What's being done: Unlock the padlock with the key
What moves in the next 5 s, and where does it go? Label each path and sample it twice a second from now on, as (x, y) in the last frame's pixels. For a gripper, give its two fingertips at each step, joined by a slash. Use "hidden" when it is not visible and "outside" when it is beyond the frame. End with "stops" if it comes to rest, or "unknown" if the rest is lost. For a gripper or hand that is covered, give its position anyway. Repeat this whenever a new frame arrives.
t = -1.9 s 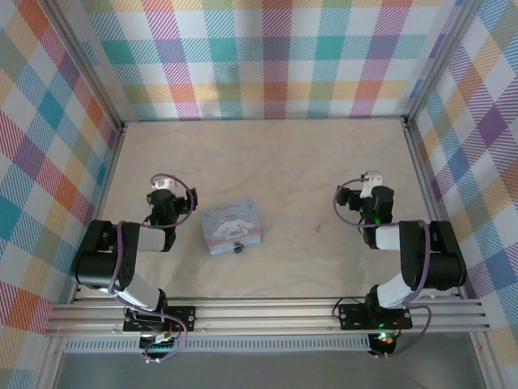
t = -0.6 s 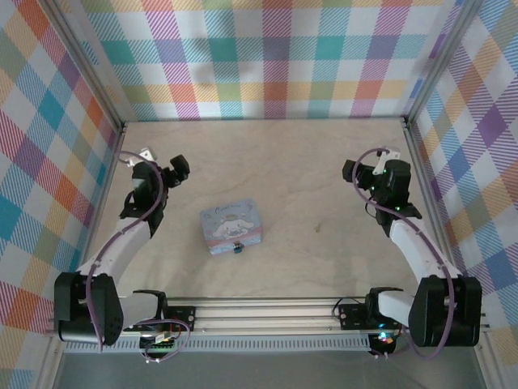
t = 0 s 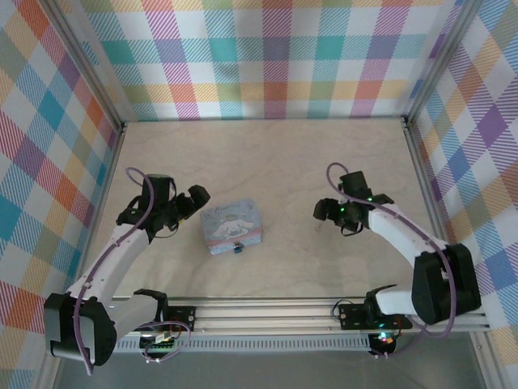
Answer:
light blue cartoon tin box: (231, 227) (231, 227) (231, 227) (232, 227) (234, 226) (243, 223) (251, 220) stops
small blue padlock: (238, 247) (238, 247) (238, 247) (238, 247) (240, 247) (248, 243) (257, 240) stops
small metal key: (318, 228) (318, 228) (318, 228) hidden hidden hidden (279, 207) (275, 208) hidden hidden hidden
robot's left gripper: (185, 215)/(206, 197) (197, 236)/(217, 218) (199, 236)/(219, 219) (199, 237)/(220, 219) (209, 235)/(228, 217) (227, 229)/(245, 213) (233, 195)/(246, 190) (261, 199)/(269, 198) (263, 199)/(270, 193) stops
robot's right gripper: (318, 214)/(338, 221) (313, 225)/(325, 229) (315, 226)/(321, 228) (316, 229)/(318, 229) (316, 217)/(317, 217) (302, 208)/(302, 208) (286, 207)/(287, 207) (278, 212)/(278, 211) (277, 202)/(277, 202) (275, 201)/(275, 201) (272, 200)/(272, 199)

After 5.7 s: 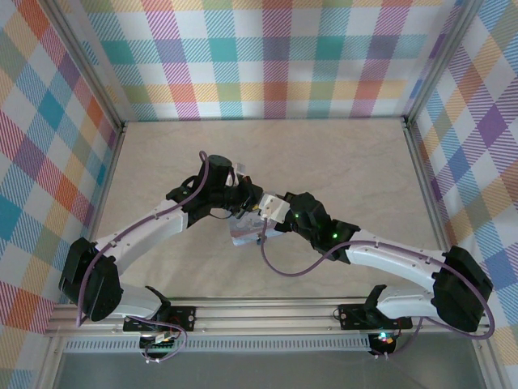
light blue cartoon tin box: (255, 219) (255, 219) (255, 219) (255, 219) (255, 219) (255, 219) (255, 218) (257, 216) (259, 214) (263, 210) (271, 200)
small blue padlock: (261, 239) (261, 239) (261, 239) (261, 239) (261, 239) (261, 239) (261, 239) (261, 237) (261, 235) (263, 231) (270, 220)
small metal key: hidden (265, 205) (270, 211) (270, 213) (270, 212) (271, 211) (273, 210) (280, 211) (288, 211) stops
robot's left gripper: (268, 200)/(268, 199) (264, 199)/(265, 199) (265, 210)/(265, 210) (266, 211)/(266, 211) (266, 211)/(266, 211) (266, 211)/(266, 211) (250, 198)/(262, 203) (214, 211)/(242, 208) (224, 216)/(245, 211) (235, 201)/(252, 200) (248, 179)/(267, 181)
robot's right gripper: (271, 200)/(271, 200) (276, 213)/(287, 194) (280, 222)/(285, 206) (273, 221)/(275, 211) (272, 217)/(273, 212) (272, 216)/(272, 215) (280, 210)/(280, 210) (299, 207)/(299, 207) (300, 208)/(300, 207) (297, 213)/(297, 212) (295, 217)/(296, 217)

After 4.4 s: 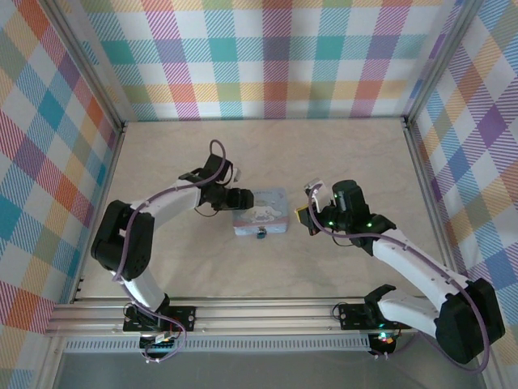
light blue cartoon tin box: (261, 212) (271, 200) (271, 200) (271, 200) (273, 199) (275, 197) stops
small blue padlock: (261, 233) (270, 220) (270, 220) (270, 220) (270, 220) (269, 217) (267, 217) hidden hidden hidden hidden
small metal key: (294, 211) (291, 214) (283, 206) (278, 199) stops
robot's left gripper: (232, 204)/(249, 203) (247, 183)/(265, 185) (236, 175)/(257, 178) (235, 208)/(256, 210) (252, 218)/(269, 218) (255, 209)/(271, 210) (255, 221)/(269, 224) (261, 218)/(273, 221) (264, 217)/(274, 219) stops
robot's right gripper: (297, 212)/(298, 212) (296, 216)/(296, 215) (287, 207)/(288, 207) (283, 198)/(283, 198) stops

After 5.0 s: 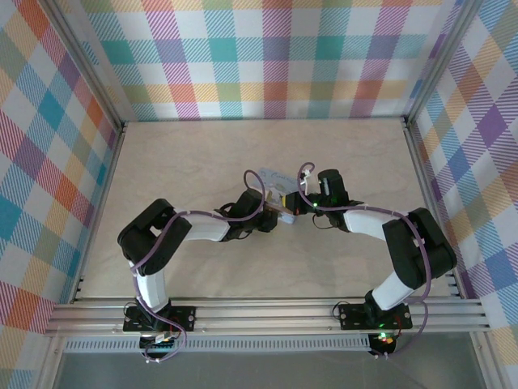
small metal key: (280, 200) (285, 197) (288, 216) (288, 227) (285, 223) stops
robot's left gripper: (268, 217)/(275, 218) (270, 217)/(275, 218) (275, 219)/(280, 219) (278, 219)/(283, 219) stops
robot's right gripper: (283, 201)/(283, 201) (287, 199)/(287, 199) (295, 222)/(295, 222) (291, 232)/(292, 232) (288, 228)/(288, 228) (288, 228)/(288, 228) (287, 227)/(288, 227) stops

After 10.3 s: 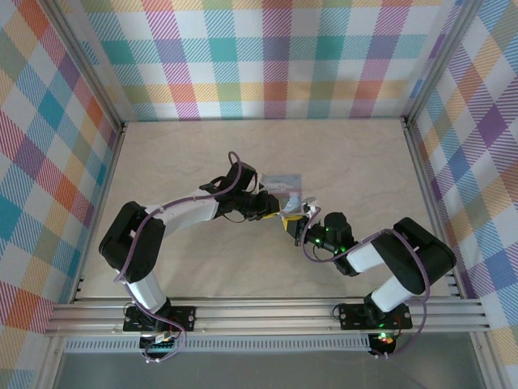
robot's left gripper: (275, 212)/(279, 210) (276, 212)/(279, 210) (275, 213)/(279, 211) (275, 213)/(279, 211) (275, 213)/(279, 211) (275, 213)/(279, 211) (275, 212)/(279, 210) (274, 209)/(277, 207) (273, 211)/(277, 209) (271, 215)/(275, 213) (263, 214)/(273, 209)
robot's right gripper: (285, 219)/(285, 219) (285, 219)/(286, 219) (286, 224)/(286, 224) (285, 222)/(285, 222) (286, 221)/(286, 221) (285, 220)/(285, 220) (283, 218)/(283, 217) (279, 212)/(279, 211) (278, 215)/(278, 215) (275, 219)/(276, 219) (272, 219)/(272, 219)

